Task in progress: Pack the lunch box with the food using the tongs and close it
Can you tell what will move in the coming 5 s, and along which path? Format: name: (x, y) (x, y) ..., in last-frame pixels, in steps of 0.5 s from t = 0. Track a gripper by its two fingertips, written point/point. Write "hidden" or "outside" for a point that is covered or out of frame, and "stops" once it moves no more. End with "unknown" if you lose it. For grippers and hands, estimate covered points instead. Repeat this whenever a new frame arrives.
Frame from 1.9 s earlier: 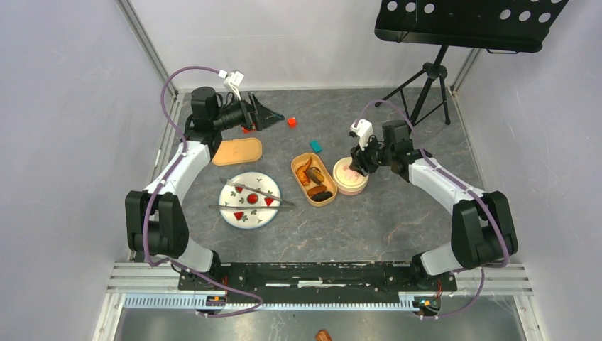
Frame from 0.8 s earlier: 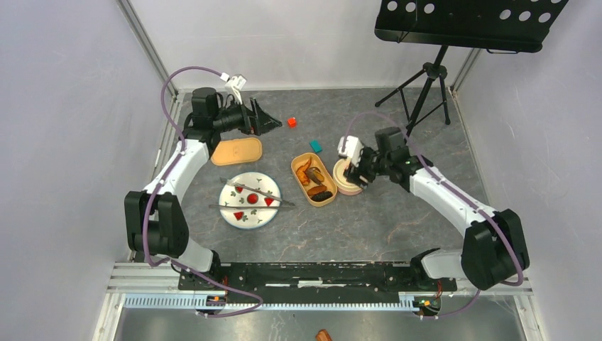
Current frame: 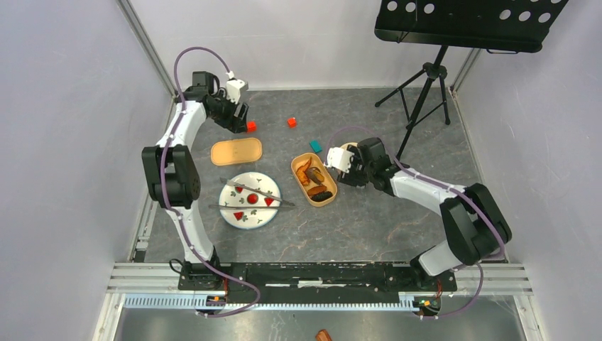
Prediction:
tan oblong lunch box lid: (236, 151) (236, 151) (238, 148) (243, 145) (246, 147) (247, 148) (247, 147) (253, 148) (257, 149) (260, 148) (265, 127)
red rectangular block: (248, 127) (248, 127) (246, 121) (243, 110) (243, 110) (243, 110) hidden (243, 110) stops
robot's left gripper: (232, 121)/(246, 129) (217, 134)/(224, 139) (223, 142)/(224, 142) (226, 138)/(226, 138) (233, 128)/(234, 129) (225, 145)/(230, 148) (228, 148)/(229, 148) (235, 146)/(235, 146) (239, 149)/(239, 149) (241, 153)/(241, 153) (216, 102)/(231, 106)
robot's right gripper: (353, 177)/(358, 159) (354, 168)/(361, 150) (341, 151)/(350, 133) (328, 144)/(338, 130) (311, 140)/(323, 122) (303, 142)/(313, 121) (293, 148)/(301, 127) (281, 151)/(285, 128) (269, 169)/(266, 151) (263, 157)/(262, 153) (268, 130)/(268, 130)

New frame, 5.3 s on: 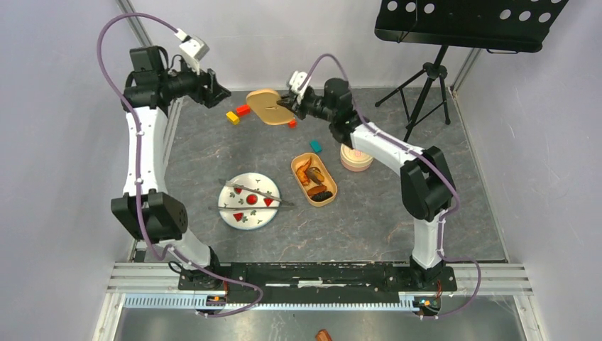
tan oblong lunch box lid: (270, 106) (281, 141) (289, 157) (296, 165) (307, 172) (312, 170) (313, 170) (315, 172) stops
robot's left gripper: (217, 81)/(232, 93) (266, 104)/(272, 118) (274, 126)/(277, 134) (283, 141)/(283, 141) (294, 153)/(294, 153) (298, 150)/(298, 150) (299, 151)/(299, 151) (298, 151)/(300, 151) (288, 145)/(295, 148) (284, 147)/(292, 152) (284, 149)/(292, 154)
robot's right gripper: (278, 101)/(278, 101) (291, 137)/(291, 137) (297, 144)/(297, 144) (303, 151)/(304, 149) (321, 155)/(329, 147) (327, 159)/(334, 151) (326, 166)/(331, 160) (327, 163)/(327, 163) (332, 169)/(332, 169) stops

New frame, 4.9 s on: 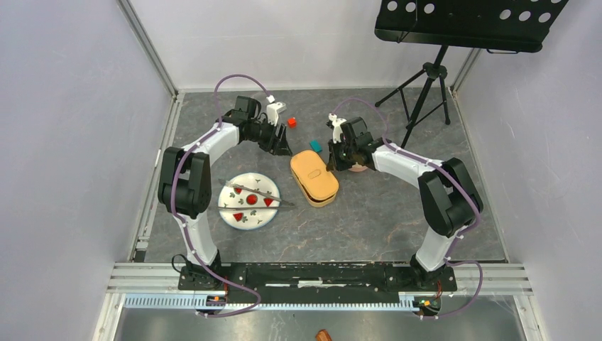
robot's left gripper: (284, 149)/(292, 154) (283, 148)/(292, 154) (283, 151)/(292, 156) (283, 152)/(291, 158) (292, 165)/(297, 175) (300, 170)/(305, 181) (301, 171)/(304, 183) (301, 172)/(305, 185) (302, 167)/(306, 183) (303, 174)/(305, 192) (306, 180)/(299, 197)
robot's right gripper: (328, 168)/(328, 168) (329, 173)/(329, 173) (328, 170)/(328, 170) (328, 171)/(328, 171) (328, 170)/(328, 170) (328, 170)/(328, 170) (326, 173)/(333, 170) (322, 174)/(329, 172) (321, 174)/(328, 171) stops

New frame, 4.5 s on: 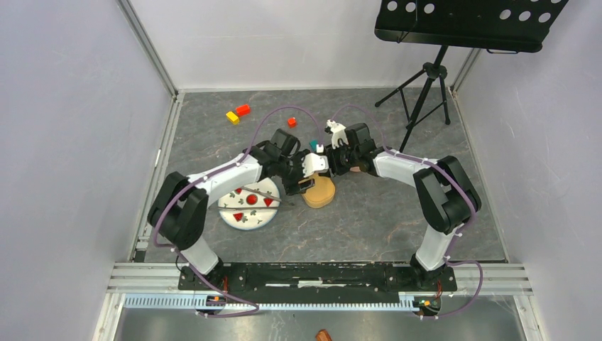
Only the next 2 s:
tan oblong lunch box lid: (315, 180) (315, 179) (315, 175) (317, 160) (313, 151)
tan lunch box with food: (315, 182) (315, 181) (315, 177) (317, 161) (313, 153)
robot's left gripper: (303, 173)/(306, 191) (305, 179)/(299, 197) (303, 178)/(301, 187) (303, 160)/(306, 166) (301, 151)/(315, 165)
robot's right gripper: (320, 174)/(327, 170) (317, 176)/(329, 169) (328, 151)/(345, 142) (344, 142)/(363, 135) (353, 135)/(373, 124)

